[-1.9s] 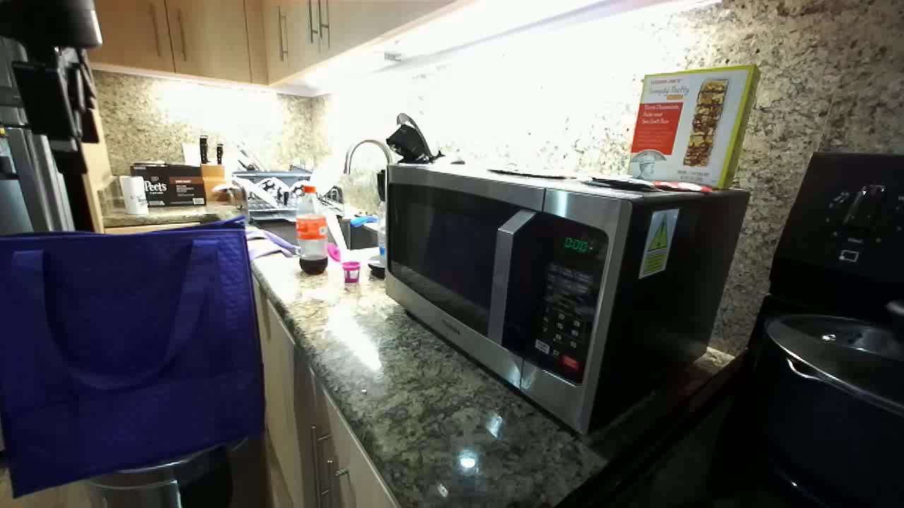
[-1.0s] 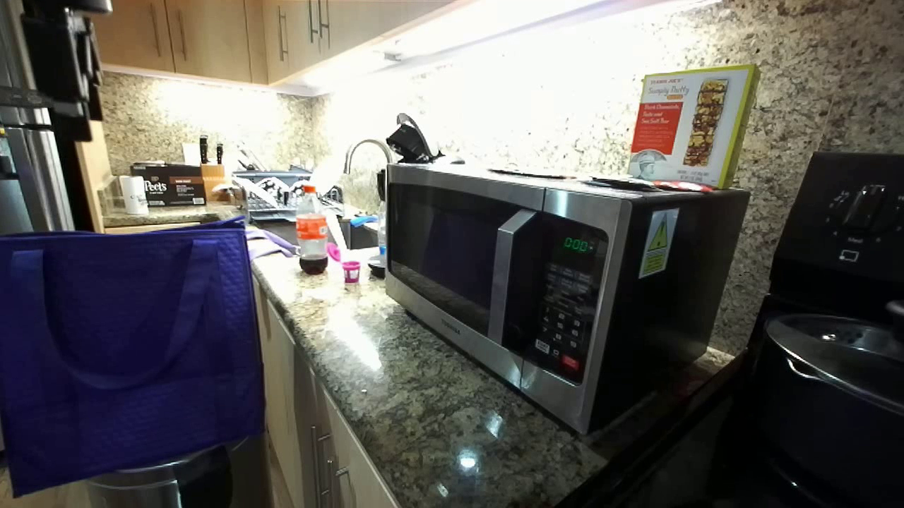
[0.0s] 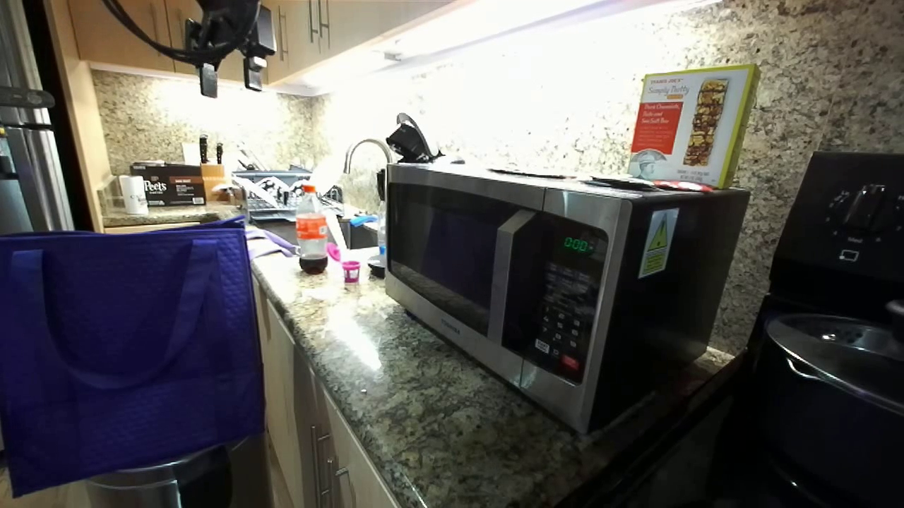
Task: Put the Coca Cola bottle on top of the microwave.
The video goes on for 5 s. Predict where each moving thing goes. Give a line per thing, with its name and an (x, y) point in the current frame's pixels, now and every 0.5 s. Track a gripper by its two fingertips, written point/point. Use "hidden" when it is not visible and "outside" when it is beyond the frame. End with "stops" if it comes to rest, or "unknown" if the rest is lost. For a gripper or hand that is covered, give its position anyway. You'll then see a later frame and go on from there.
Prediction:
gripper: (252, 91)/(213, 98) (268, 97)/(225, 103) (294, 101)/(248, 108) (350, 137)/(305, 142) (333, 149)/(290, 152) (303, 152)/(262, 153) (314, 151)/(276, 155) (319, 169)/(287, 174) (314, 171)/(283, 177) (312, 183)/(281, 188) (311, 183)/(280, 189)

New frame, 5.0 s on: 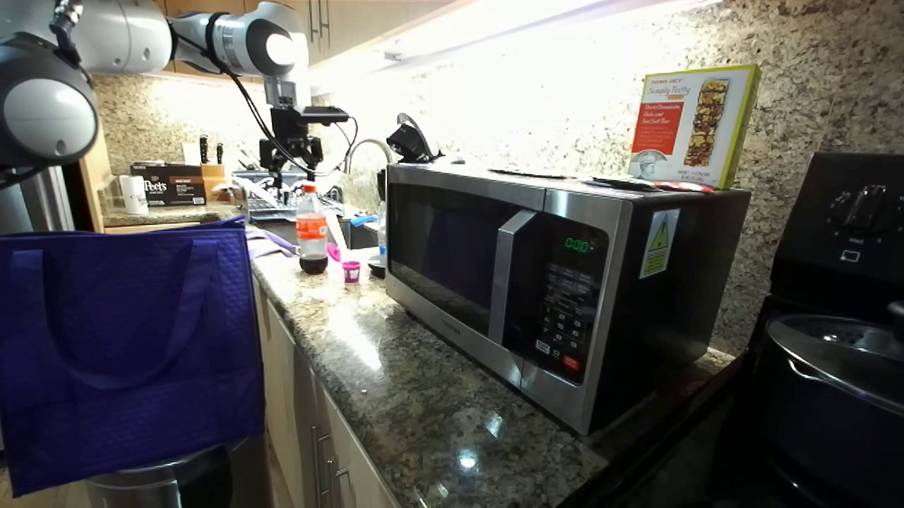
Coca Cola bottle with red label: (311, 233) (311, 233) (311, 233) (308, 233) (311, 233) (311, 233) (309, 233) (305, 232) (278, 208) (264, 186) (265, 183)
gripper: (311, 183)/(280, 189) (313, 180)/(278, 186) (317, 191)/(287, 195) (312, 197)/(297, 200) (320, 194)/(288, 198) (321, 189)/(284, 195) (314, 193)/(290, 197) (309, 195)/(294, 197) (281, 166)/(266, 167) (274, 145)/(260, 144) (276, 146)/(262, 145)

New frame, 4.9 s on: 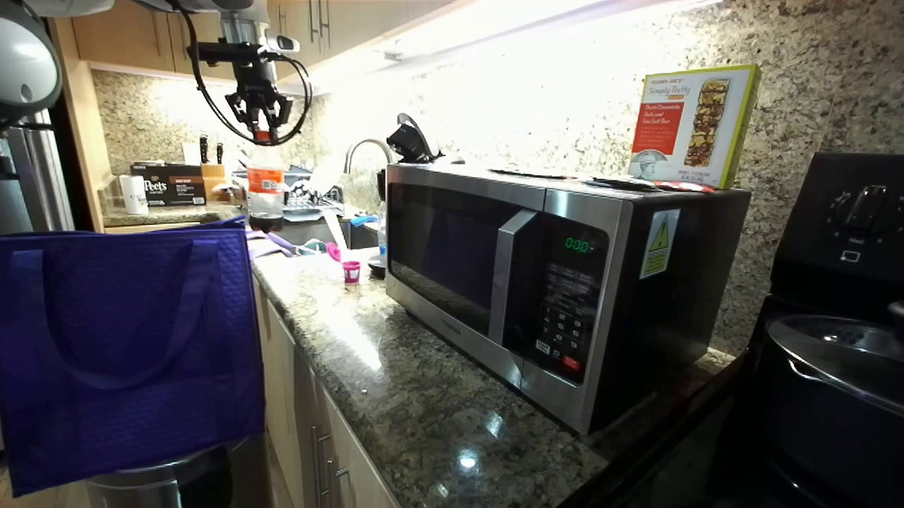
Coca Cola bottle with red label: (264, 186) (267, 174) (270, 162) (278, 154) (318, 151) (339, 129) (360, 106) (379, 76) (385, 60) (374, 68) (371, 72)
gripper: (275, 146)/(261, 145) (279, 133)/(267, 132) (277, 121)/(271, 119) (281, 113)/(276, 110) (317, 105)/(314, 105) (346, 75)/(348, 75) (351, 42)/(354, 42) (371, 14)/(378, 15) outside (354, 4)/(364, 9) outside/(375, 4)

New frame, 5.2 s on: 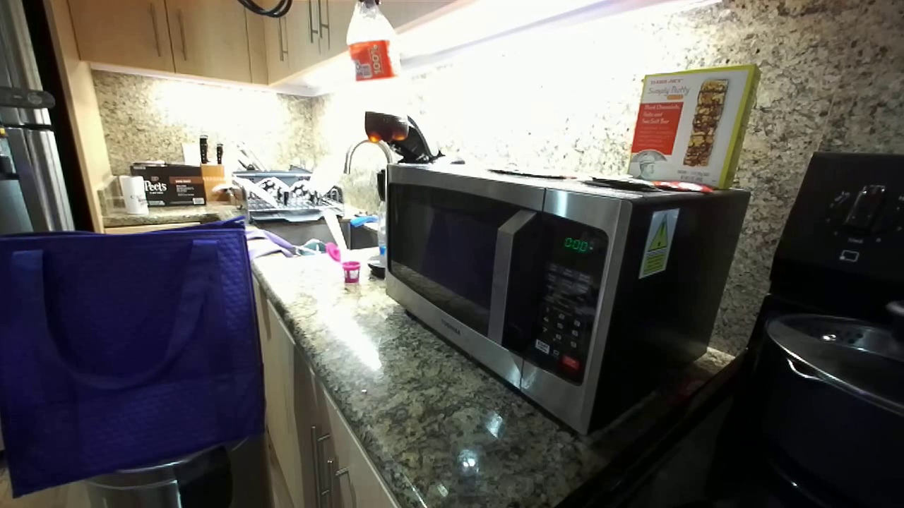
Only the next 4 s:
Coca Cola bottle with red label: (376, 71) (396, 85) (422, 84) (435, 86) (436, 90) (435, 93) stops
gripper: outside/(374, 6) (389, 10)/(395, 17) (416, 7)/(421, 12) (429, 19)/(432, 24) (431, 21)/(433, 26) (433, 20)/(436, 25) (432, 17)/(436, 23) (434, 3)/(441, 10) outside

